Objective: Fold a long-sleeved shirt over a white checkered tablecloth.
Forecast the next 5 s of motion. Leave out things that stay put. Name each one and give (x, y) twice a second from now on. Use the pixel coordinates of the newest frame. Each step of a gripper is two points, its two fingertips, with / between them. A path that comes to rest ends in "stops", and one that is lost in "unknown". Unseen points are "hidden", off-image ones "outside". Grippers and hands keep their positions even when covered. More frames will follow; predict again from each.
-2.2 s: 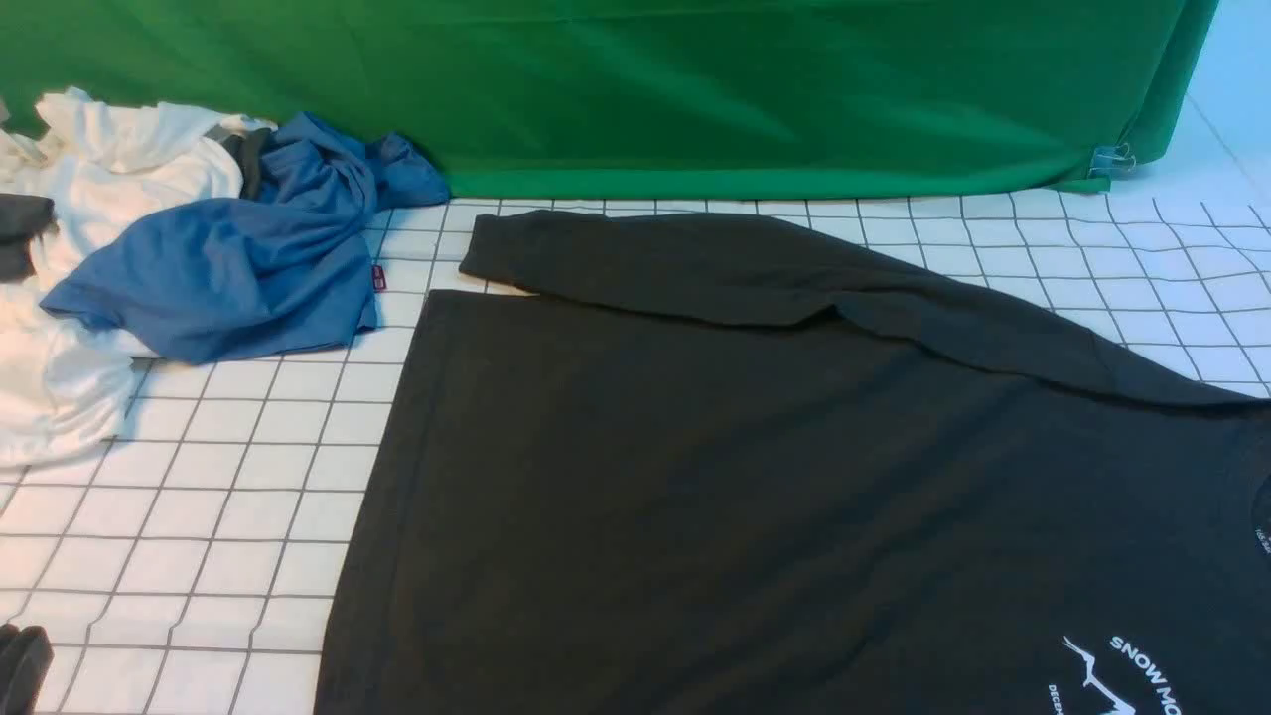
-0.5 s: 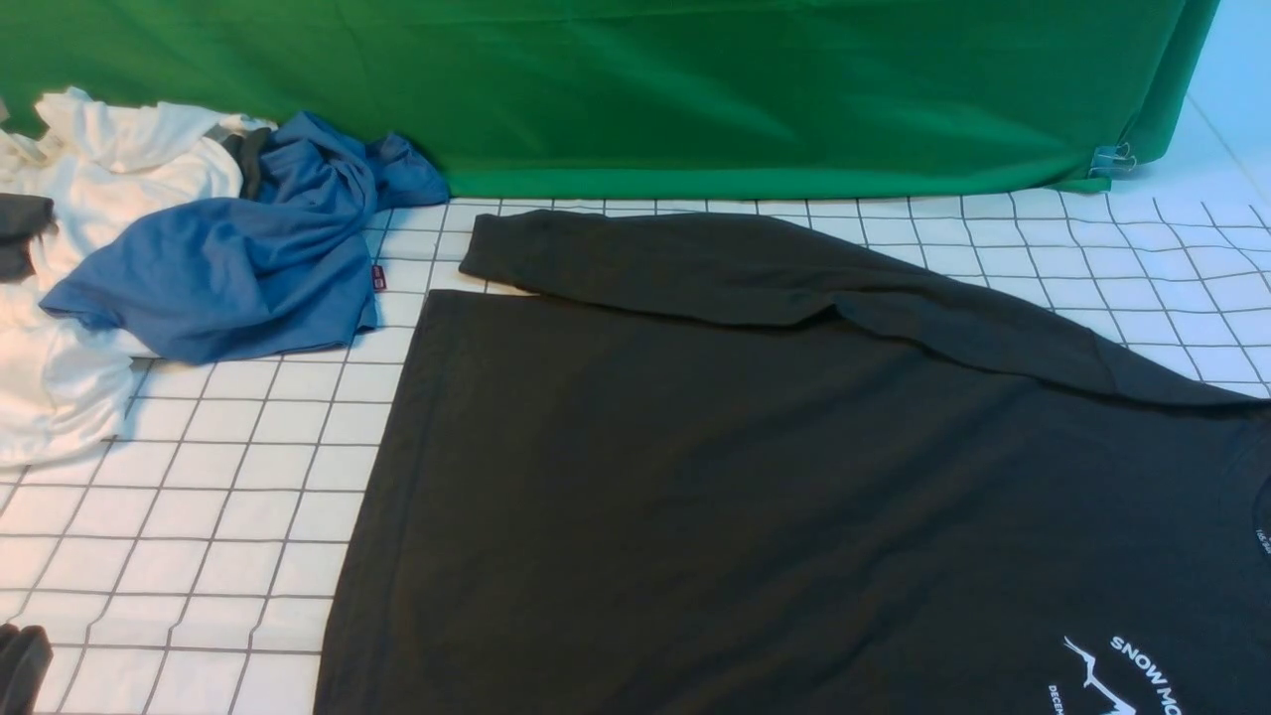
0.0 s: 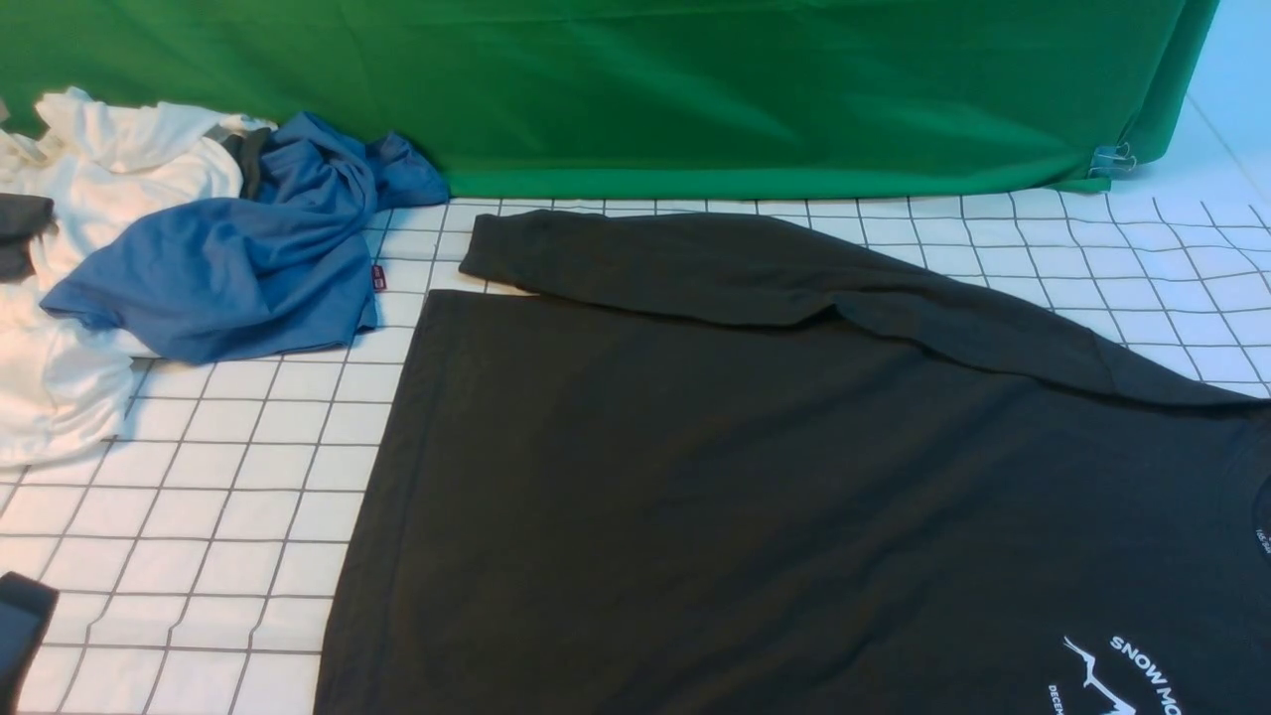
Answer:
robot's left gripper: outside outside outside (304, 592)/(307, 596) outside outside outside outside outside (431, 553)/(431, 554) (440, 365)/(441, 367)

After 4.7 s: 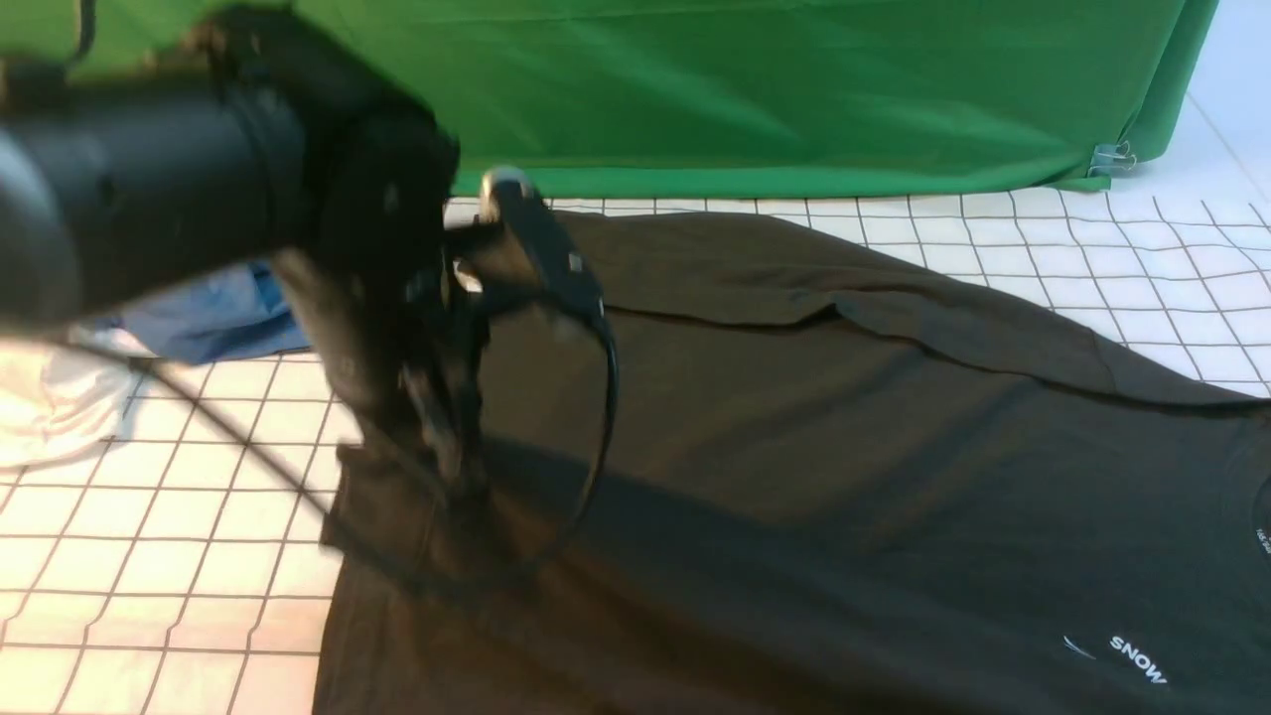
robot's left gripper: (444, 449)/(444, 450) (444, 360)/(444, 361) (466, 369)/(466, 370) (462, 349)/(463, 350) (385, 297)/(431, 335) (397, 198)/(483, 247) (499, 180)/(555, 218) (455, 225)/(510, 220) (457, 261)/(510, 255) (501, 254)/(502, 254) (476, 93)/(476, 93)
robot's right gripper: outside outside outside outside (1244, 457)/outside (1263, 272)/outside (1191, 221)/(1268, 203) (1173, 240)/(1248, 221) stops

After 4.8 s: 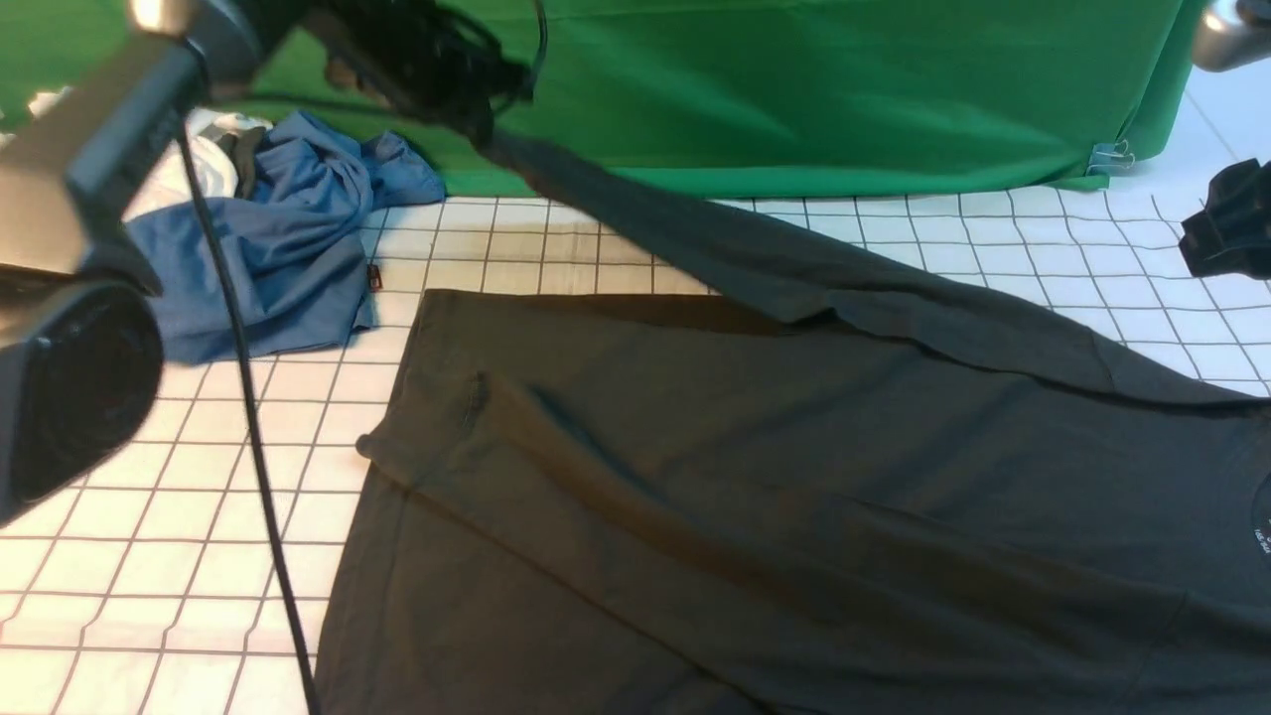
black long-sleeved shirt: (790, 495) (782, 504) (773, 514) (764, 523) stops
robot's left gripper: (492, 123)/(492, 123) outside (317, 229)/(317, 229) (345, 189)/(345, 189) (321, 406)/(323, 407) (232, 435)/(331, 464) outside outside outside outside outside
robot's right gripper: (1176, 231)/(1246, 210) (1177, 236)/(1246, 211) (1177, 226)/(1245, 201) (1178, 244)/(1246, 218) (1181, 280)/(1248, 255) (1190, 276)/(1257, 251) (1231, 190)/outside (1193, 268)/(1257, 219) (1236, 305)/outside (1259, 303)/outside outside

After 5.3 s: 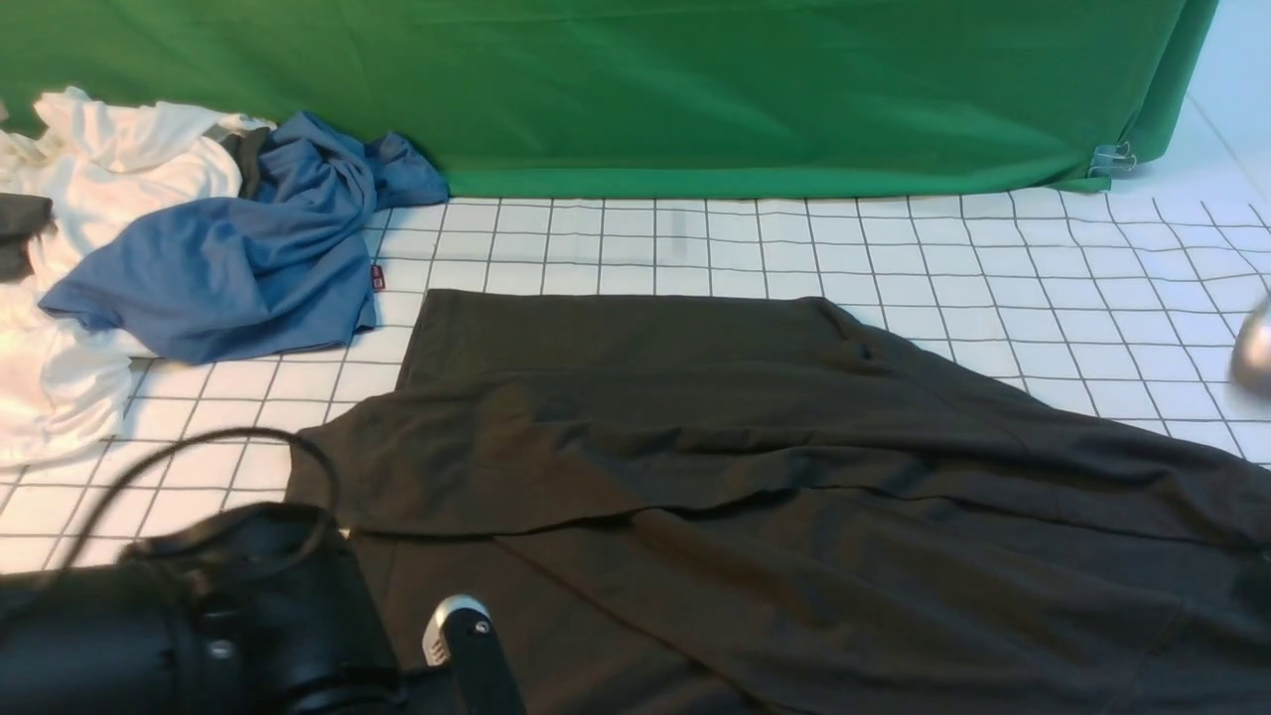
black long-sleeved shirt: (761, 530) (761, 530) (761, 530) (757, 517) (746, 476) (740, 448) (740, 433) (739, 419) stops
robot's left gripper: outside outside outside outside (317, 520)/(318, 521) (343, 267)/(344, 268) (388, 256)/(388, 257) (334, 194)/(391, 232) (457, 172)/(519, 197) (472, 184)/(503, 197) (470, 186)/(503, 201)
robot's right gripper: (1220, 559)/outside outside/(1155, 694) outside/(1078, 703) outside (1090, 555)/(1093, 551) (997, 341)/(1000, 338) (962, 319)/(968, 314) (1037, 287)/(1099, 255) (1025, 503)/(1079, 473) (1115, 480)/(1184, 469) (1238, 333)/outside

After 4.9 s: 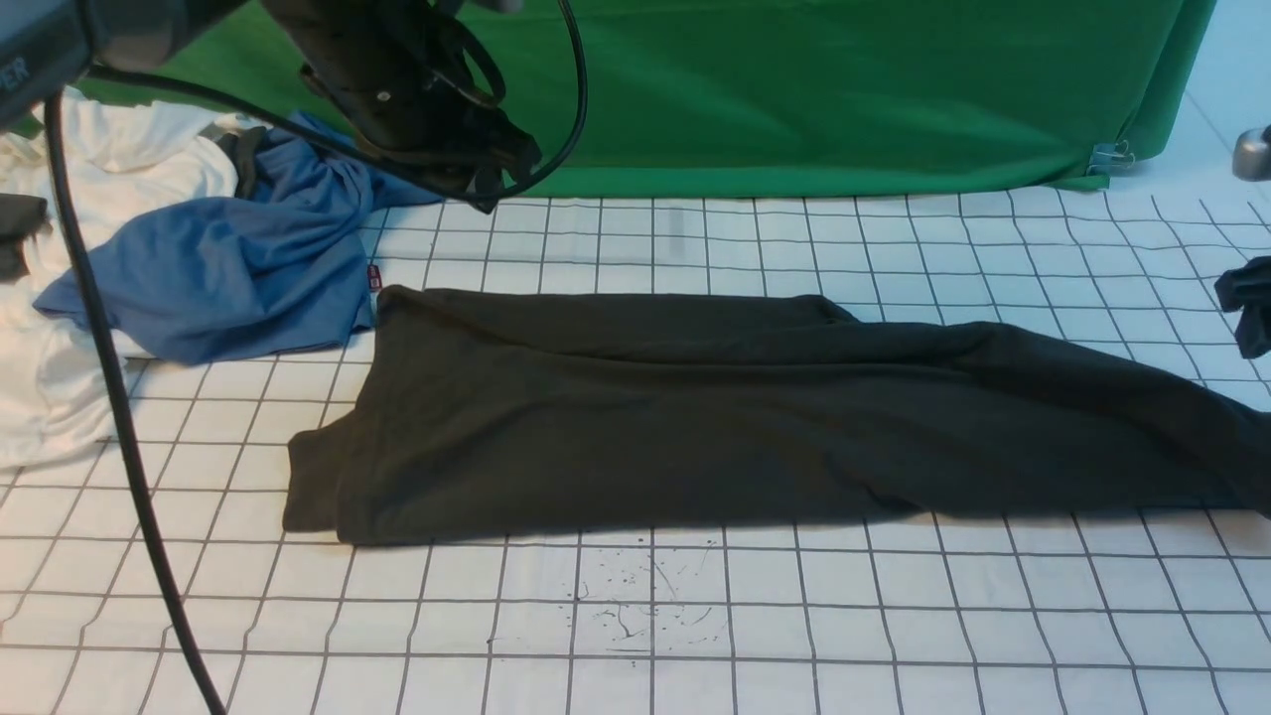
black long-sleeved shirt: (739, 417) (739, 417) (739, 415) (739, 415) (739, 415) (739, 415) (814, 387) (691, 393) (666, 405) (641, 417) (635, 419)
robot's left gripper: (471, 184)/(504, 199) (469, 188)/(503, 204) (468, 188)/(503, 205) (468, 188)/(503, 205) (468, 189)/(503, 205) (447, 192)/(482, 211) (379, 116)/(418, 140) outside outside (214, 3)/(258, 13) (525, 300)/(533, 304)
robot's right gripper: (1232, 333)/outside (1133, 466)/(1203, 458) (1218, 390)/outside (1252, 369)/outside (1215, 439)/outside outside (1259, 80)/(1268, 78) (572, 120)/(578, 117) (346, 264)/(358, 260) (459, 136)/(535, 106) (776, 210)/(777, 210)

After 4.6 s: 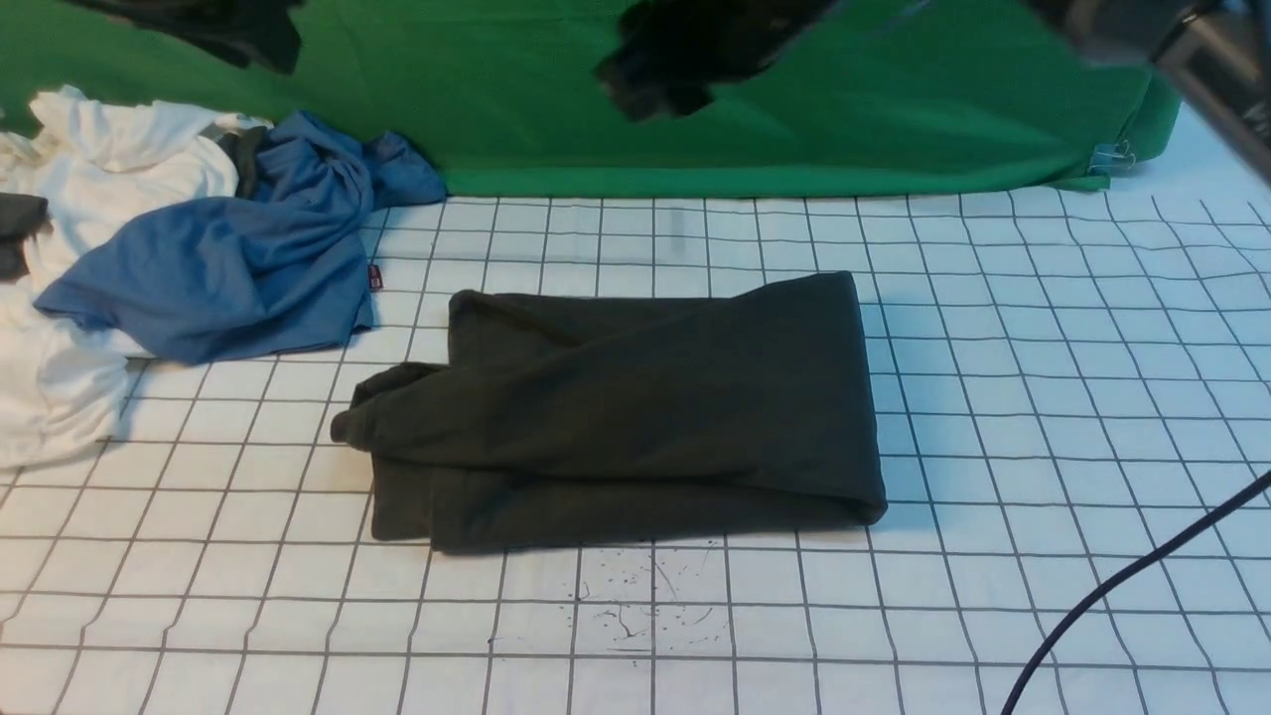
black long-sleeved shirt: (635, 419) (635, 419) (635, 419) (635, 419) (612, 411) (592, 413) stops
robot's left gripper: (275, 45)/(308, 52) (525, 304)/(533, 309) (548, 343)/(605, 379) (569, 375)/(595, 391) (535, 290)/(536, 290) (454, 297)/(475, 303) (409, 267)/(479, 279) (373, 419)/(381, 422) (284, 190)/(292, 193) (80, 435)/(91, 437) outside
robot's right gripper: (596, 73)/(639, 55) (774, 235)/(776, 234) (772, 232)/(774, 231) (779, 231)/(781, 229) (778, 231)/(783, 228) (774, 222)/(779, 219) (752, 310)/(757, 307) (760, 330)/(765, 328) outside outside outside

